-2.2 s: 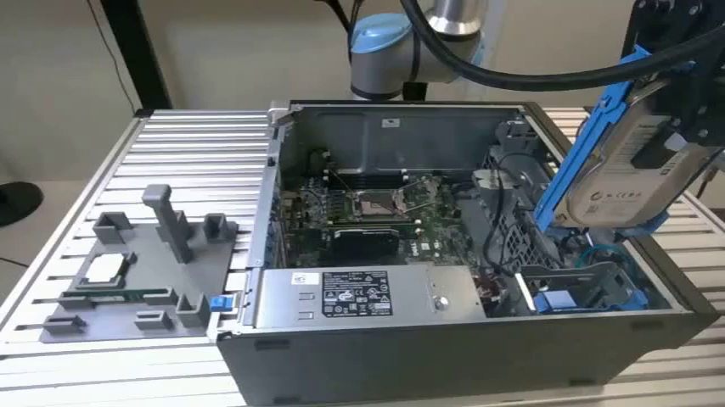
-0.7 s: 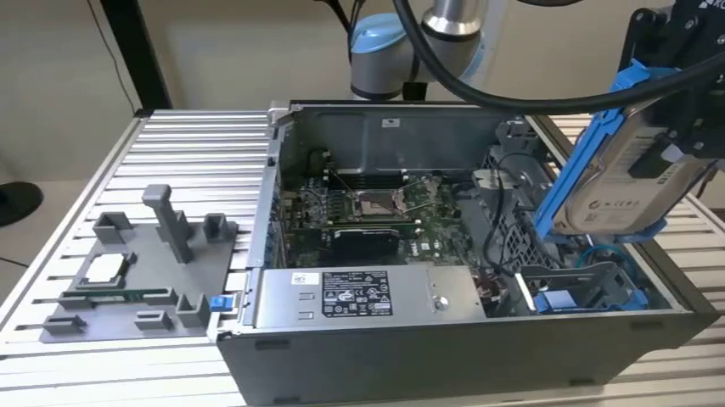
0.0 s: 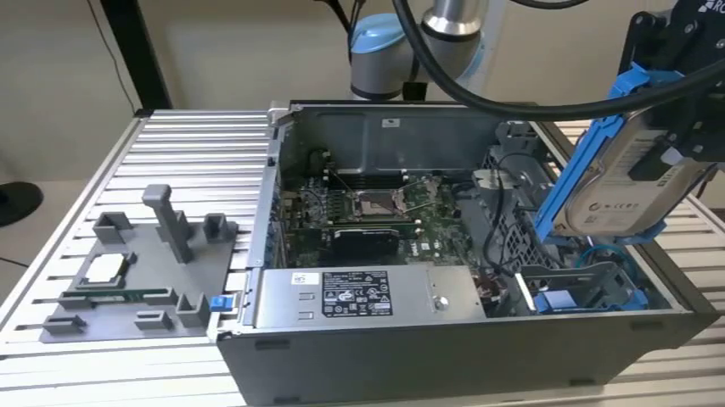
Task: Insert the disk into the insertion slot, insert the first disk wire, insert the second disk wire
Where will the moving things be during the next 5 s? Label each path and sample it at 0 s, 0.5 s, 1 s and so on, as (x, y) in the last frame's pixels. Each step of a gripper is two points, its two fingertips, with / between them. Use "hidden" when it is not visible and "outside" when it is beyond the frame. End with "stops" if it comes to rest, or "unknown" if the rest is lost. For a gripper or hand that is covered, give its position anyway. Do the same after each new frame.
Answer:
hard disk in blue caddy: (636, 165) (636, 167) (637, 170) (636, 174) (635, 178) (634, 183) (632, 187) (631, 189) (630, 192) (629, 195) (627, 198)
gripper: (631, 169)/(631, 169) (632, 170)/(632, 170) (632, 173)/(632, 173) (629, 177)/(629, 177) (627, 182)/(627, 182) (626, 188)/(626, 188) (626, 193)/(626, 193) (625, 197)/(625, 197) stops

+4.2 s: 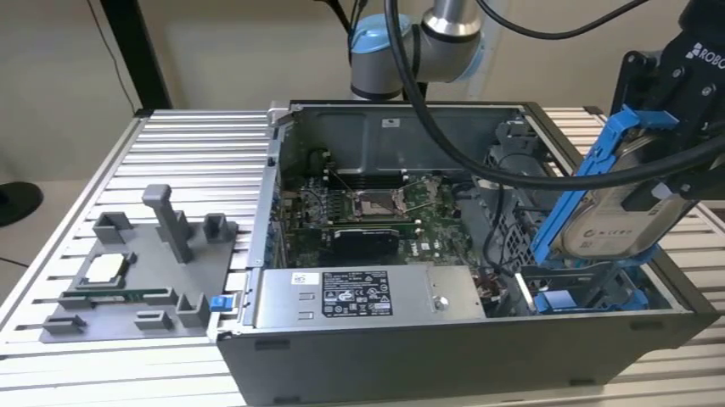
hard disk in blue caddy: (630, 193) (628, 196) (627, 199) (625, 202) (623, 206) (620, 211) (618, 217) (615, 224) (613, 230) stops
gripper: (625, 198)/(625, 198) (623, 200)/(623, 200) (622, 202)/(622, 202) (619, 206)/(619, 206) (618, 211)/(618, 211) (618, 216)/(618, 216) (615, 223)/(615, 223) (611, 229)/(611, 229) (608, 235)/(608, 235) stops

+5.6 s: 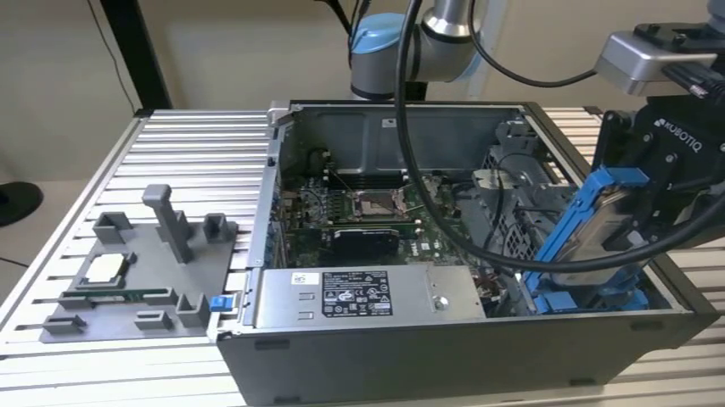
hard disk in blue caddy: (609, 234) (609, 235) (608, 237) (607, 238) (606, 239) (602, 245) (597, 252) (591, 261) (580, 279) (575, 288) (572, 293)
gripper: (606, 238)/(606, 238) (604, 239)/(604, 239) (603, 240)/(603, 240) (602, 241)/(602, 241) (599, 243)/(599, 243) (595, 249)/(595, 249) (590, 255)/(590, 255) (584, 255)/(584, 255) (579, 257)/(579, 257) (573, 244)/(589, 268) (570, 208)/(618, 276)

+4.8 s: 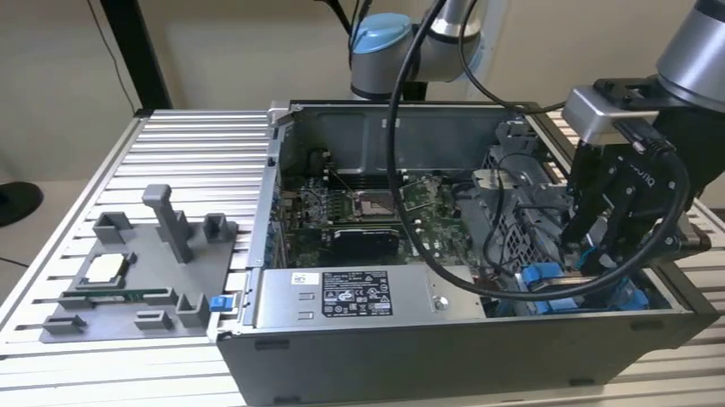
gripper: (566, 214)/(612, 282) (575, 199)/(626, 267) (581, 187)/(633, 255) (580, 186)/(633, 254) (568, 175)/(616, 237) (558, 171)/(604, 230) (557, 174)/(603, 232) (555, 178)/(601, 235) (554, 182)/(599, 239) (553, 186)/(600, 243) (572, 222)/(572, 222)

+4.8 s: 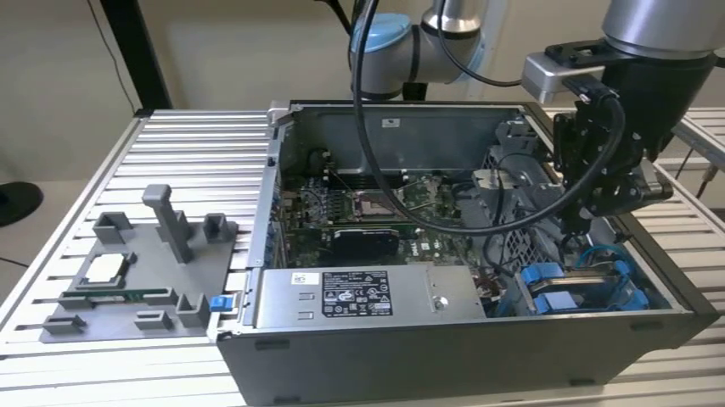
gripper: (571, 222)/(571, 222) (572, 222)/(572, 222) (572, 223)/(572, 223) (572, 223)/(572, 223) (573, 224)/(573, 224) (576, 228)/(576, 228) (583, 234)/(583, 234) (590, 242)/(590, 242) (595, 249)/(595, 249) stops

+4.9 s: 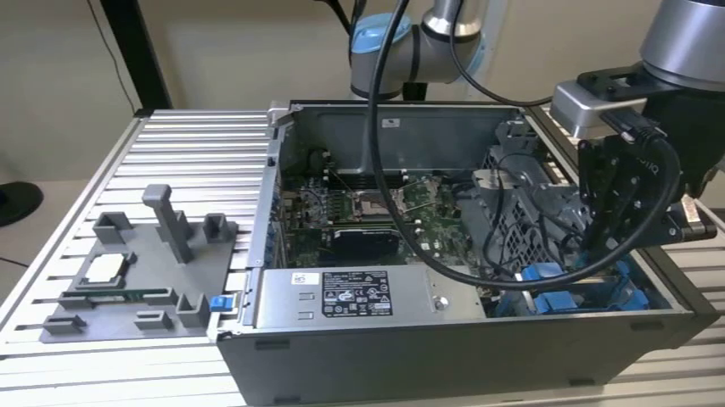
gripper: (597, 252)/(597, 252) (597, 255)/(597, 255) (598, 258)/(598, 258) (606, 255)/(606, 255) (615, 254)/(615, 254) (614, 255)/(614, 255) (614, 255)/(614, 255) (613, 255)/(613, 255) (611, 256)/(611, 256) (609, 257)/(609, 257) (605, 255)/(605, 255)

